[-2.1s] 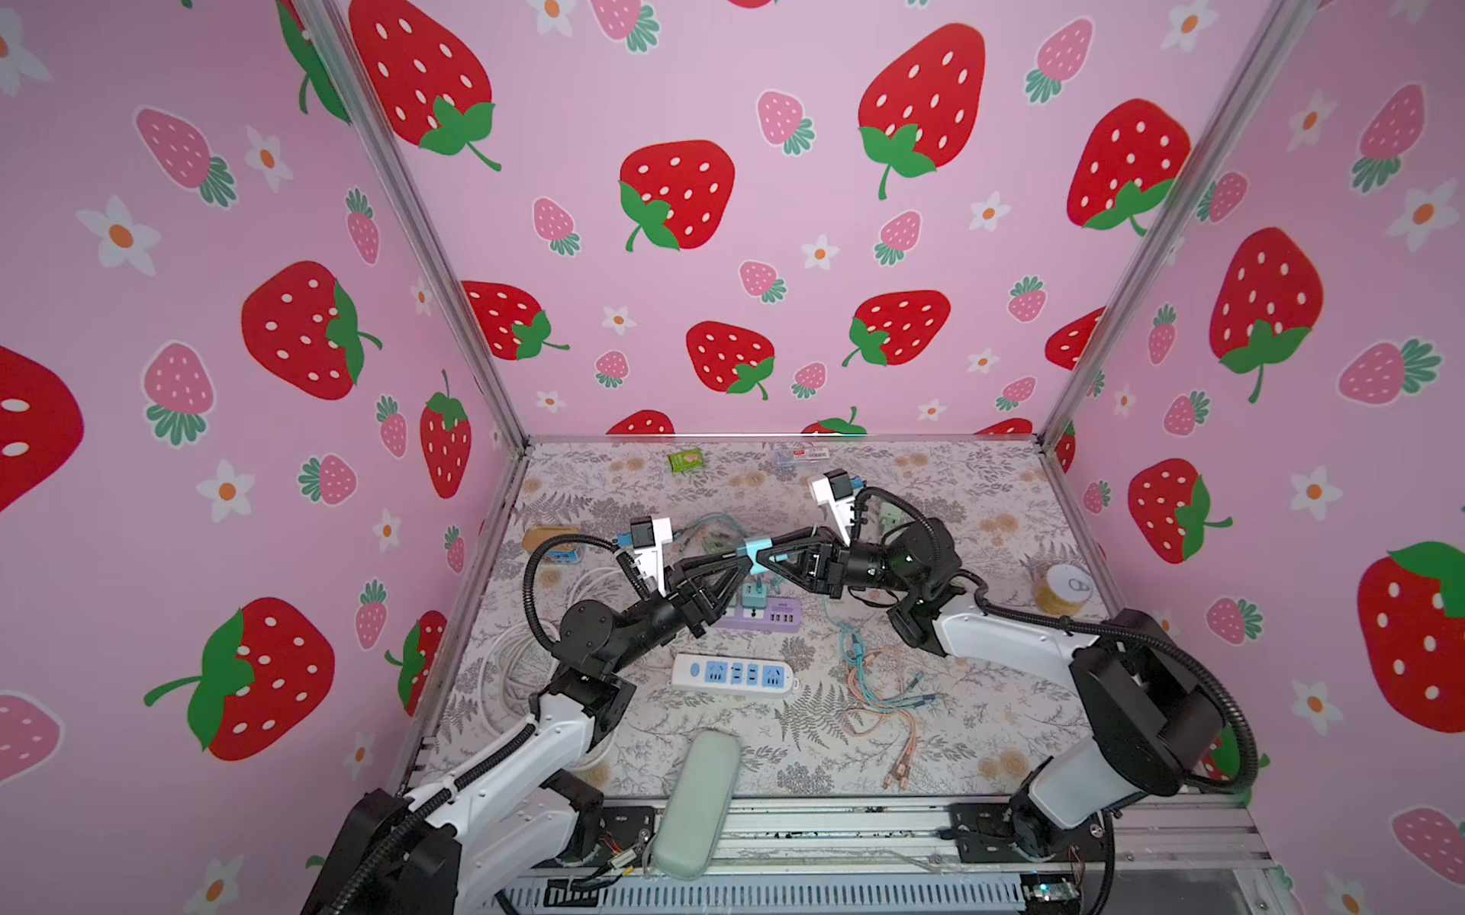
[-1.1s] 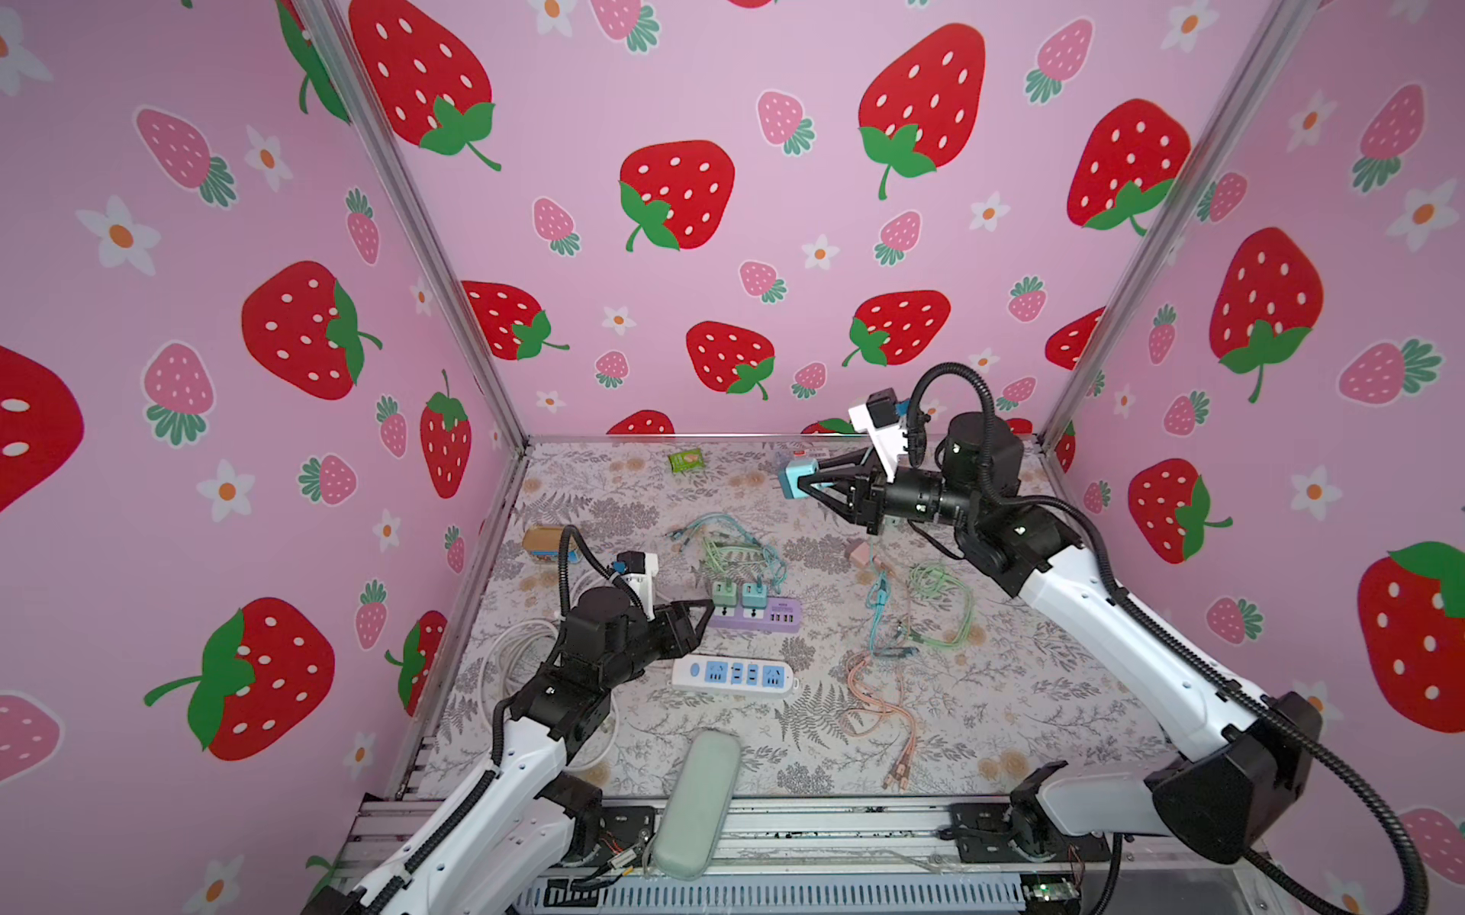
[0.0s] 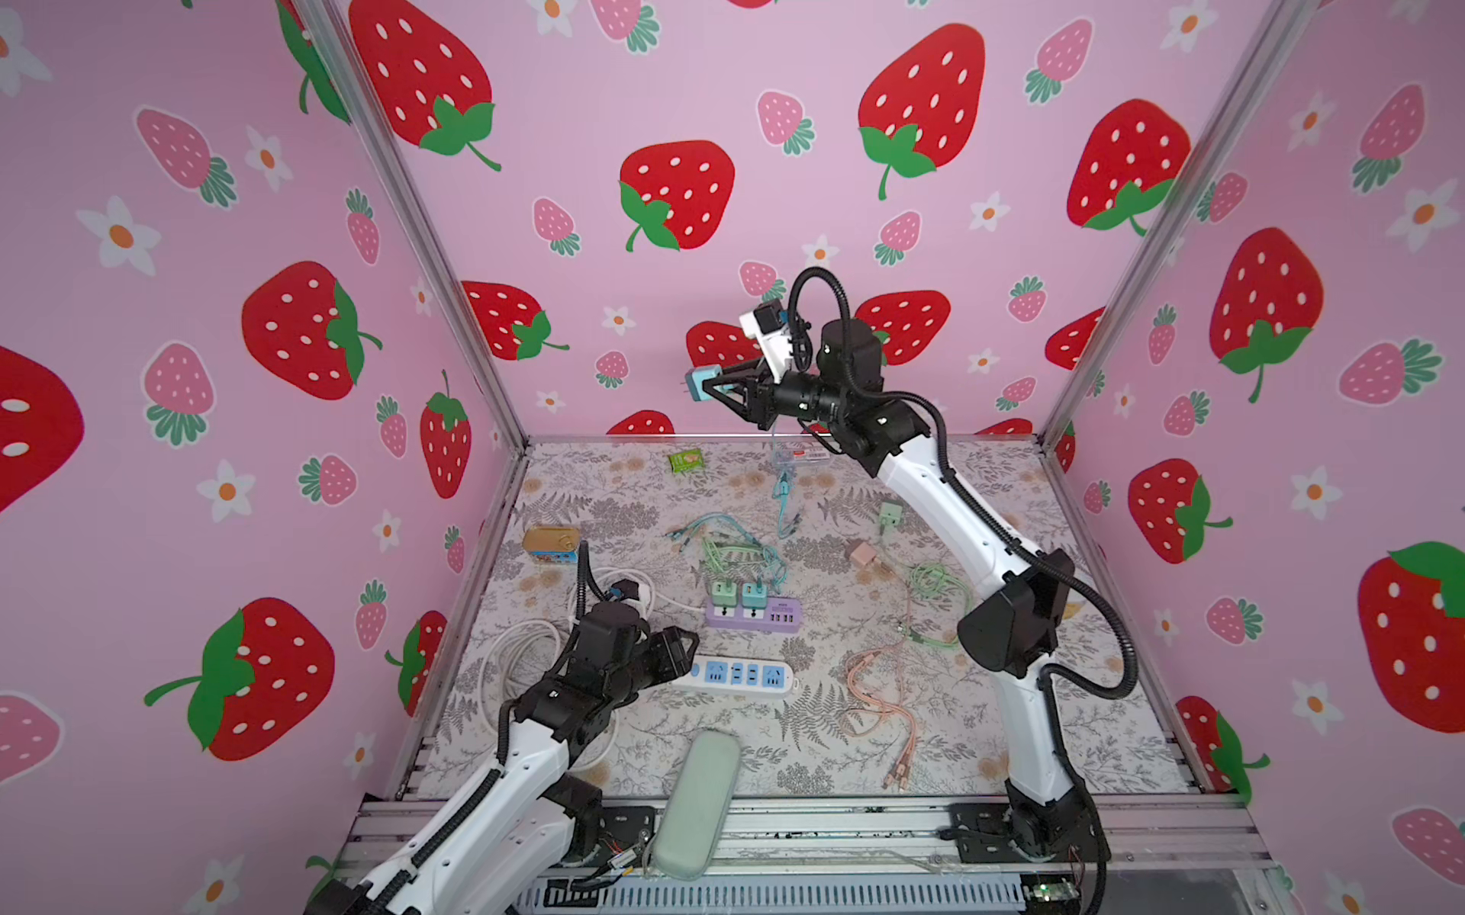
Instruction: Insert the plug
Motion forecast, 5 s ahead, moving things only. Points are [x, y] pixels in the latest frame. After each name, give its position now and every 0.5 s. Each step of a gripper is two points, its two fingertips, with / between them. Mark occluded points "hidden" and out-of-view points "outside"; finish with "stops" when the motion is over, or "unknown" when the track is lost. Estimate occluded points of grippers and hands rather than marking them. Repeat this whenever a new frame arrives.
teal charger plug: [705, 382] [695, 461] [685, 539] [692, 599] [715, 627] [719, 645] hidden hidden hidden hidden hidden
teal cable: [781, 485] [772, 501] [763, 517] [756, 529] stops
robot's right gripper: [702, 387]/[709, 380] [664, 472]/[670, 465] [671, 554]/[678, 544] [700, 609]/[707, 598] [714, 639]/[721, 626] [714, 657]/[719, 644] [717, 678]/[722, 664] stops

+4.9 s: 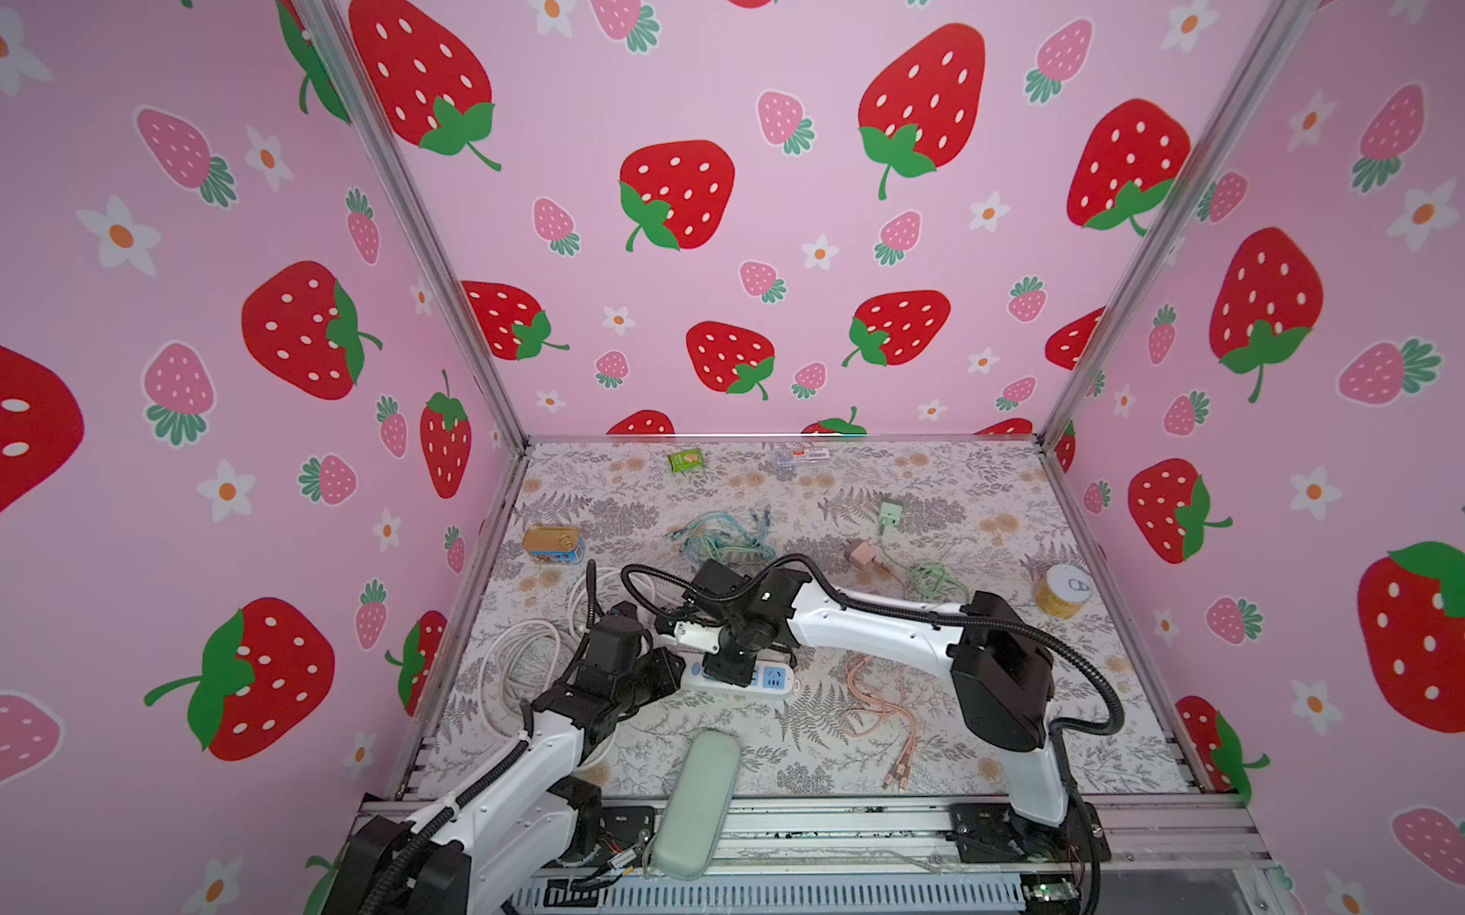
teal charger plug: hidden hidden hidden hidden hidden hidden [712, 668] [715, 667] [723, 663] [735, 657] [751, 645]
white power strip: [732, 673] [732, 673] [732, 673] [732, 673] [732, 673] [732, 673] [732, 673] [735, 671] [743, 667] [753, 661] [767, 650]
robot's left gripper: [673, 668]/[683, 663] [673, 670]/[683, 666] [672, 675]/[683, 671] [672, 679]/[683, 674] [672, 679]/[683, 674] [672, 679]/[683, 674] [671, 679]/[683, 674] [673, 679]/[685, 674] [681, 678]/[694, 673] [693, 676]/[705, 671] [710, 666]/[723, 662]
robot's right gripper: [713, 675]/[718, 661] [714, 674]/[719, 660] [714, 675]/[719, 660] [714, 675]/[719, 661] [713, 676]/[718, 662] [714, 683]/[723, 659] [723, 685]/[734, 655] [767, 665]/[781, 637] [838, 585]/[864, 568] [853, 562]/[882, 551] [843, 546]/[869, 535]

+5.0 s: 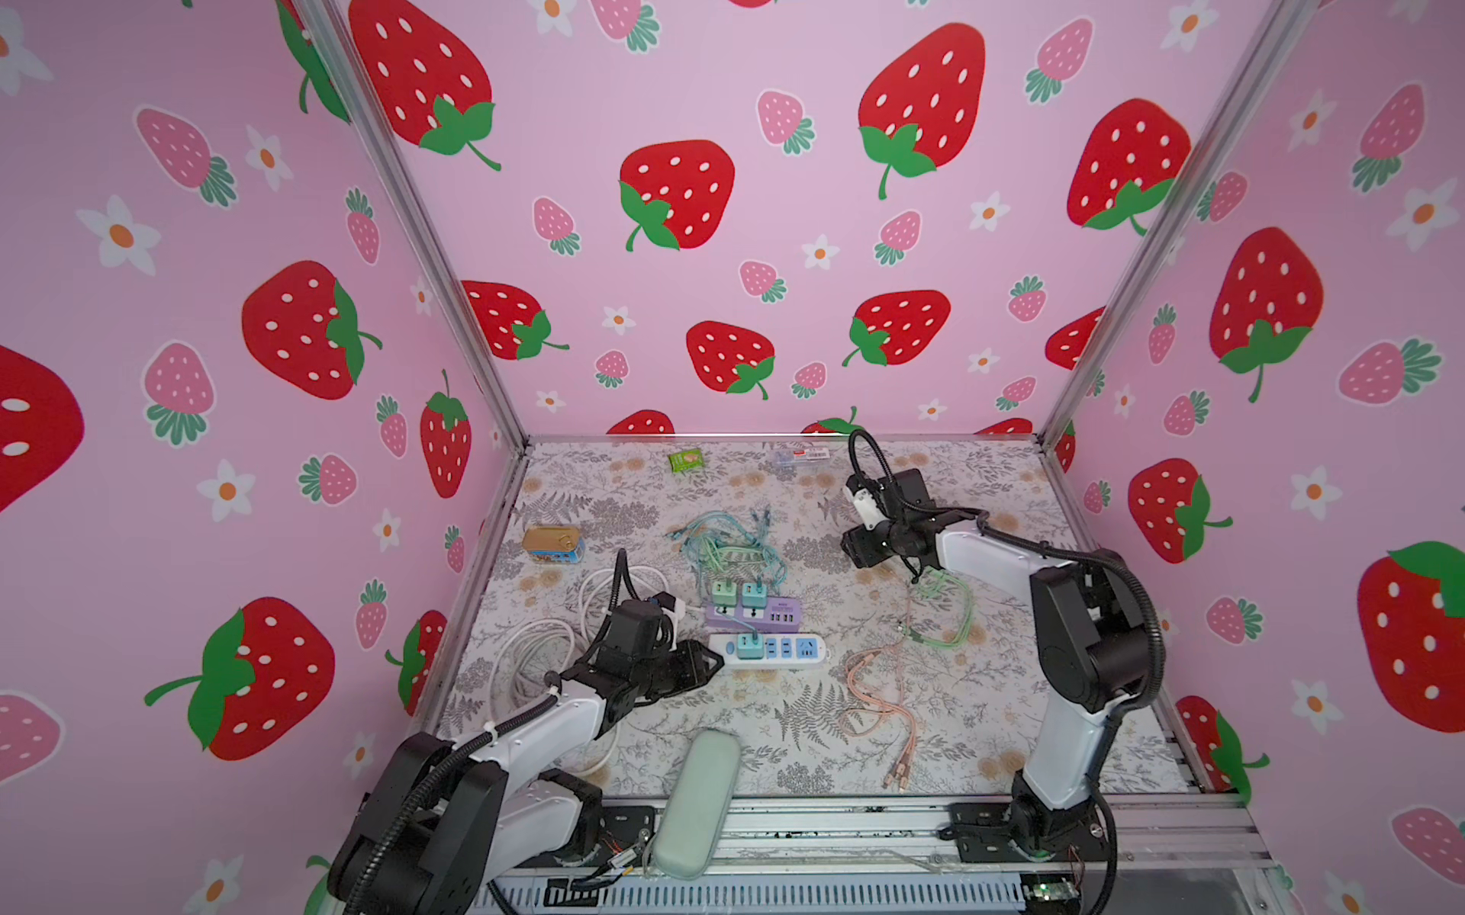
pink charger plug: hidden hidden hidden [863, 554] [858, 535] [814, 553] [783, 579] [774, 592] [774, 592] [775, 589] [781, 575]
robot's left gripper: [710, 666]/[723, 662] [708, 652]/[724, 648] [695, 643]/[715, 639] [693, 630]/[713, 626] [704, 609]/[729, 606] [728, 587]/[754, 584] [740, 585]/[764, 583] [753, 589]/[768, 586] [760, 590]/[768, 588] [761, 590]/[768, 589] [764, 568]/[770, 568]
robot's right gripper: [843, 546]/[869, 535] [845, 553]/[870, 543] [846, 560]/[869, 551] [850, 563]/[867, 556] [848, 546]/[864, 537] [805, 567]/[816, 548] [774, 600]/[781, 575] [765, 611]/[771, 585] [765, 611]/[771, 585] [764, 613]/[776, 578] [803, 612]/[825, 574]

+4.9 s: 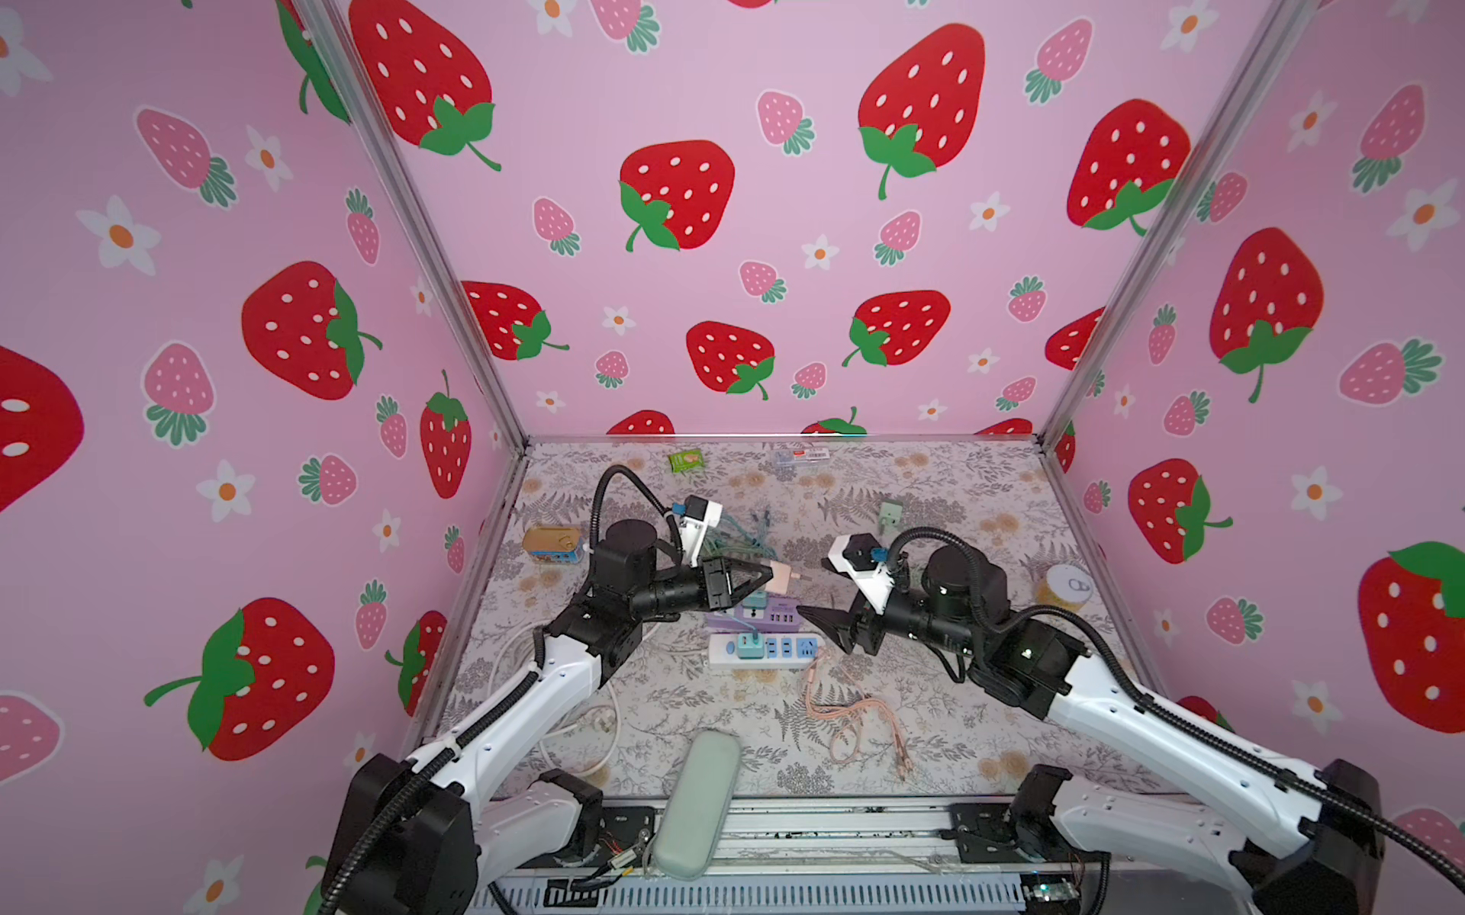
pink charger plug: [778, 576] [797, 565] [812, 557] [818, 559] [822, 560] [819, 560] [811, 558] [817, 520] [810, 448] [808, 471] [814, 536]
pink cable: [856, 709] [861, 699] [865, 685] [865, 665] [865, 652] [865, 645] [862, 634] [868, 596] [860, 525] [846, 508] [838, 524]
robot's left gripper: [763, 574]/[769, 573] [787, 550]/[792, 553] [798, 551]/[801, 558] [804, 559]/[807, 569] [808, 561]/[809, 572] [806, 565]/[808, 575] [801, 568]/[808, 584] [772, 589]/[783, 610] [747, 600]/[766, 613] [706, 616]/[733, 620] [690, 640]/[717, 637]
robot's right gripper: [799, 608]/[821, 568] [812, 612]/[825, 585] [813, 591]/[816, 571] [816, 584]/[815, 570] [818, 581]/[816, 572] [816, 584]/[815, 575] [813, 576]/[815, 567] [818, 538]/[824, 530] [811, 455]/[819, 448] [799, 494]/[807, 489] [819, 546]/[827, 540]

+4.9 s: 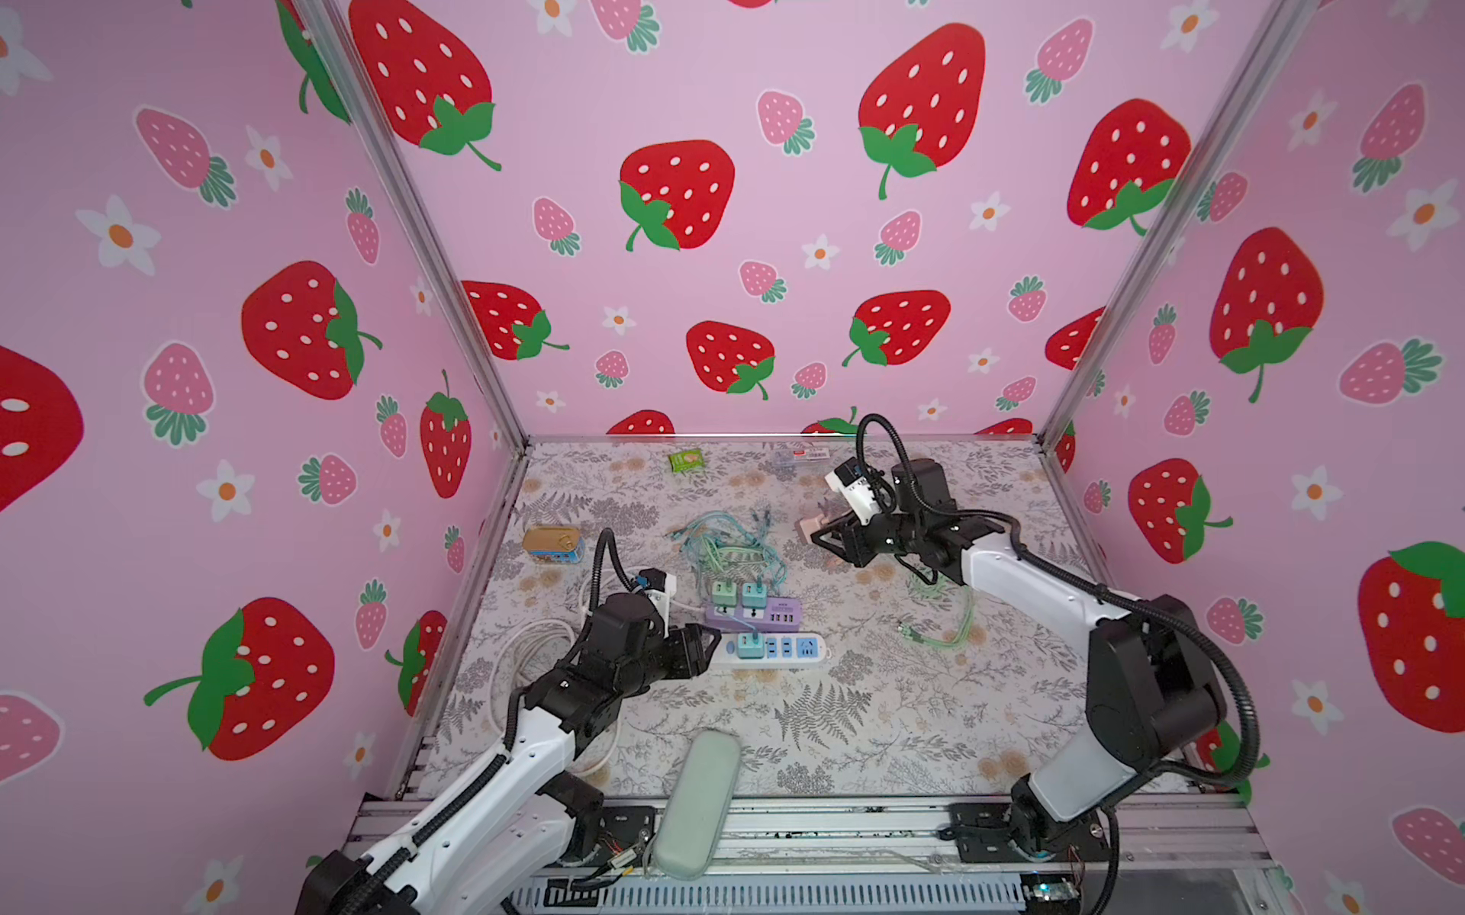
pink charger plug: [813, 526] [820, 565] [822, 578] [824, 586] hidden hidden hidden hidden hidden hidden hidden
pink cable: [838, 519] [838, 538] [835, 546] [832, 555] [828, 566] hidden hidden hidden hidden hidden hidden
robot's left gripper: [691, 636]/[718, 634] [694, 644]/[719, 640] [699, 655]/[721, 651] [705, 648]/[720, 645] [706, 648]/[718, 646] [709, 648]/[720, 646] [710, 646]/[721, 645] [710, 648]/[720, 647] [711, 650]/[720, 648] [721, 654]/[730, 653] [731, 656]/[739, 656]
robot's right gripper: [814, 538]/[821, 533] [820, 578]/[828, 571] [812, 596]/[822, 590] [814, 591]/[826, 588] [801, 618]/[813, 615] [796, 636]/[809, 633] [793, 647]/[806, 644] [793, 648]/[807, 645] [792, 645]/[805, 643] [798, 638]/[812, 637] [801, 634]/[815, 632]

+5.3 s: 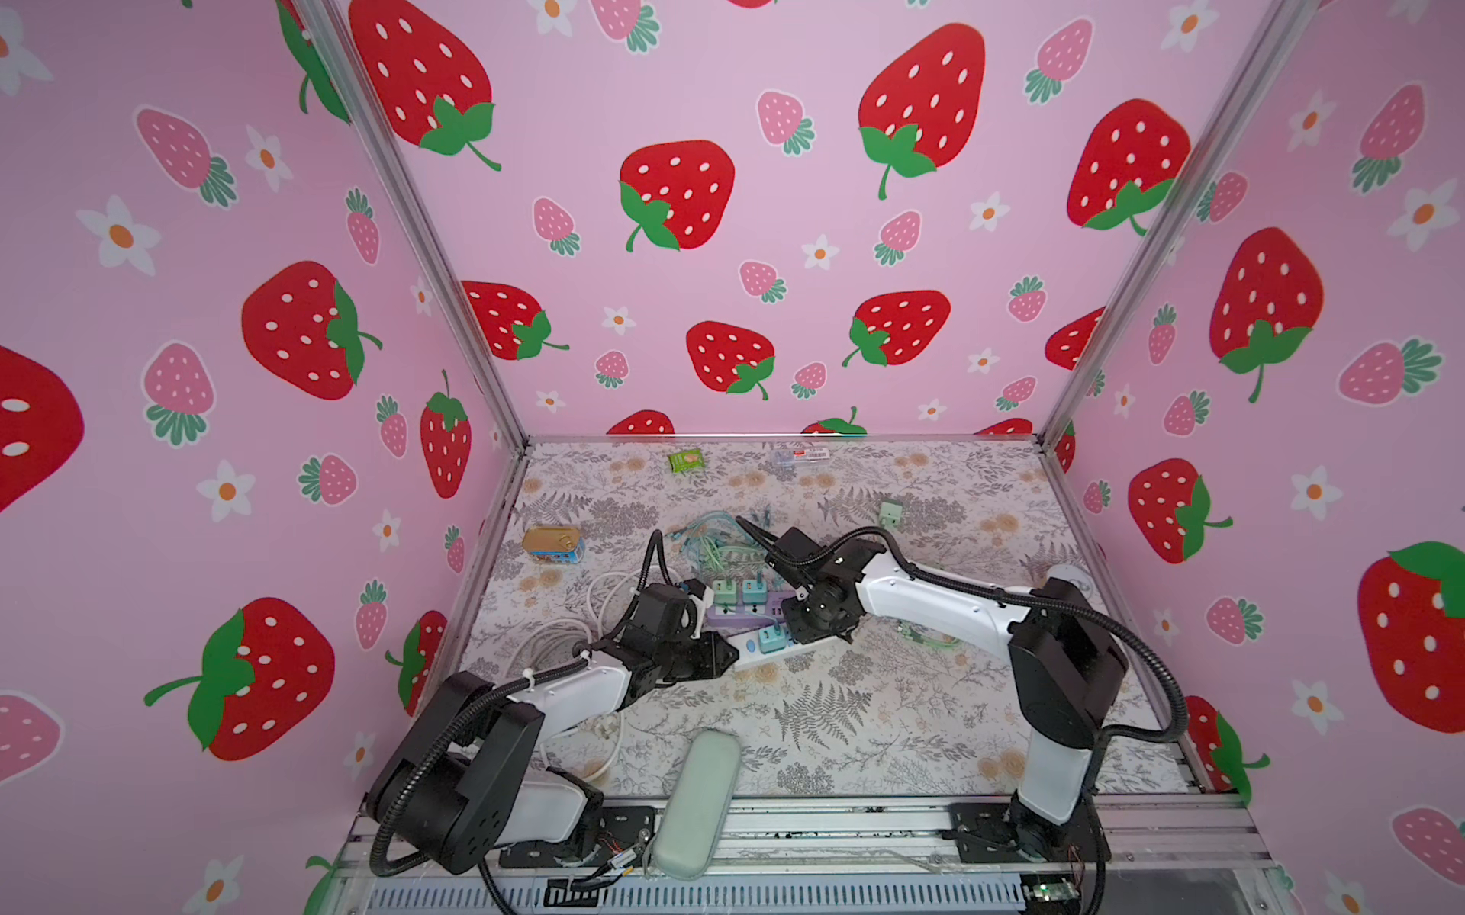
robot's left gripper: [731, 657]/[739, 656] [731, 657]/[740, 656] [734, 652]/[744, 652] [724, 648]/[739, 647] [703, 641]/[729, 640] [699, 636]/[726, 635] stops
robot's right gripper: [800, 634]/[814, 630] [801, 633]/[815, 629] [801, 633]/[814, 630] [792, 637]/[816, 631] [797, 651]/[827, 641] [787, 660]/[820, 646] [779, 675]/[811, 658] [768, 678]/[791, 662] [803, 608]/[824, 599] [855, 601]/[886, 601] [850, 612]/[875, 617]

